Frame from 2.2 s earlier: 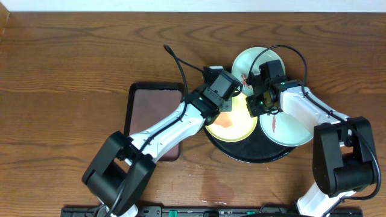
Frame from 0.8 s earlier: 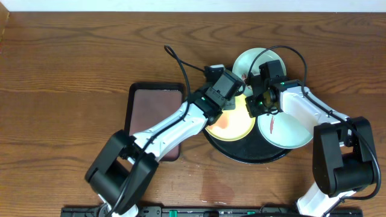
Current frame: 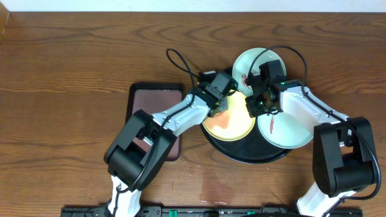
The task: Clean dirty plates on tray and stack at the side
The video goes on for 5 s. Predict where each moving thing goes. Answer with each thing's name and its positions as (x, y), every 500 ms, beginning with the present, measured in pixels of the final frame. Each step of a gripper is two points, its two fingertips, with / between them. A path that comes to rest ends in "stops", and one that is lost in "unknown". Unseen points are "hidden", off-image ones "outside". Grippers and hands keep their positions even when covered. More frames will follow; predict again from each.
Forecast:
yellow plate: (229, 116) (226, 115) (226, 115) (227, 115) (227, 116) (232, 101) (239, 84) (244, 78) (243, 78) (254, 77) (316, 66)
orange and green sponge: (220, 107) (211, 93) (217, 107) (215, 118) (213, 96) hidden hidden (141, 116) stops
robot's left gripper: (211, 102)/(212, 102) (198, 87)/(199, 87) (219, 113)/(221, 113) (203, 115)/(204, 115) (180, 95)/(182, 95) (129, 107)/(130, 106) (129, 111)/(130, 110) stops
robot's right gripper: (251, 108)/(251, 108) (250, 108)/(250, 108) (250, 108)/(250, 108) (250, 109)/(250, 109) (250, 109)/(250, 109) (258, 90)/(258, 90) (257, 77)/(257, 77) (259, 69)/(259, 69) (259, 69)/(259, 69) (269, 72)/(269, 72) (348, 77)/(348, 77)

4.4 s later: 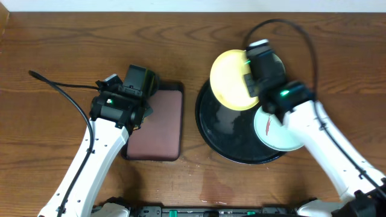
yellow plate: (237, 80) (300, 69) (331, 77) (328, 82) stops
robot's right gripper: (263, 71)/(263, 71) (321, 70)/(321, 70) (352, 95)/(352, 95) (320, 66)/(334, 77) (276, 67)/(297, 71) (272, 74)/(291, 76) (274, 72)/(289, 71) (275, 66)/(288, 63) (275, 66)/(286, 64) (280, 67)/(286, 65) (280, 67)/(280, 67)

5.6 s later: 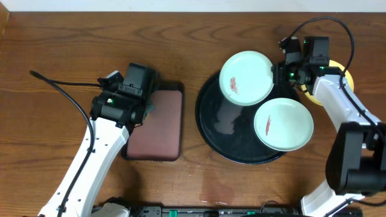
pale green plate with red blotch: (247, 78) (230, 103) (230, 107) (228, 109) stops
orange and green sponge: (142, 115) (148, 110) (177, 106) (205, 105) (220, 105) (223, 104) (223, 106) (218, 109) (216, 113) (221, 117) (225, 122)
robot's left gripper: (132, 106)/(134, 105) (142, 102)/(143, 101) (174, 97)/(175, 96) (212, 100)/(213, 100) (219, 100)/(220, 99) (222, 100)/(224, 100) (224, 103)/(225, 102) (224, 106)/(225, 105) (204, 106)/(205, 106) (229, 111)/(230, 111) (221, 115)/(222, 115)
robot's right gripper: (272, 69)/(272, 69) (255, 92)/(255, 92) (255, 102)/(255, 102) (247, 100)/(252, 100) (247, 102)/(255, 102) (249, 103)/(253, 103) (250, 103)/(250, 103) stops

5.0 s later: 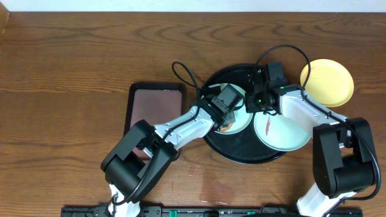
pale green plate with red blotch: (228, 109) (228, 109) (227, 108) (234, 91) (243, 78) (255, 74) (262, 75) (296, 77) (330, 79) (327, 82) (327, 82)
robot's left gripper: (221, 115)/(222, 115) (203, 109)/(204, 109) (171, 91)/(172, 90) (123, 106)/(124, 105) (132, 115)/(133, 114) (132, 115)/(133, 115) (133, 115)/(134, 114) (134, 115)/(135, 114) stops
robot's right gripper: (249, 103)/(249, 103) (249, 103)/(249, 103) (250, 104)/(250, 104) (257, 82)/(257, 82) (262, 63)/(262, 63) (268, 60)/(268, 60) (271, 59)/(271, 59) (343, 70)/(343, 70) (354, 86)/(362, 91) (335, 88)/(348, 96) (314, 119)/(326, 127)

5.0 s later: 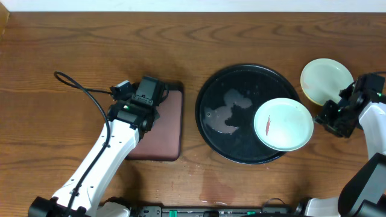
pale green plate with red streak: (283, 124) (283, 124) (283, 124) (280, 119) (245, 102) (236, 111) stops
orange and green sponge: hidden hidden hidden hidden (157, 113) (194, 95) (213, 104) (232, 112) hidden hidden hidden
robot's left gripper: (136, 114)/(137, 113) (136, 114)/(137, 113) (136, 113)/(137, 113) (136, 113)/(137, 112) (155, 103)/(156, 102) (196, 92)/(197, 92) (233, 97)/(234, 96) (229, 108)/(230, 108) (216, 104)/(217, 104) (225, 105)/(226, 105) (220, 118)/(221, 118)
robot's right gripper: (314, 119)/(326, 127) (304, 121)/(323, 130) (306, 129)/(314, 133) (305, 126)/(305, 126) (272, 103)/(272, 103) (259, 111)/(259, 111) stops

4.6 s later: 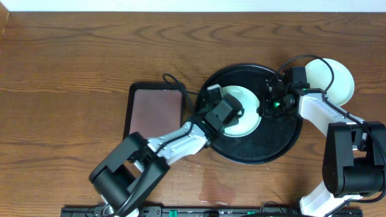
pale green plate with red streak: (235, 112) (235, 112) (235, 112) (234, 112) (234, 112) (234, 105) (240, 94) (244, 81) (257, 60) (259, 61) (255, 72)
orange and green sponge: hidden hidden hidden (227, 103) (218, 109) hidden hidden hidden hidden hidden hidden
robot's left gripper: (227, 111)/(228, 111) (216, 117)/(217, 117) (223, 94)/(224, 94) (235, 106)/(236, 106) (213, 103)/(213, 103) (184, 90)/(186, 90) (136, 104)/(137, 104) (141, 109)/(142, 108) stops
robot's right gripper: (257, 111)/(257, 111) (257, 111)/(257, 111) (257, 111)/(257, 111) (257, 111)/(257, 111) (257, 111)/(257, 111) (254, 112)/(254, 112) (266, 87)/(266, 87) (268, 70)/(268, 70) (277, 53)/(277, 53) (279, 53)/(279, 53) (272, 78)/(272, 78)

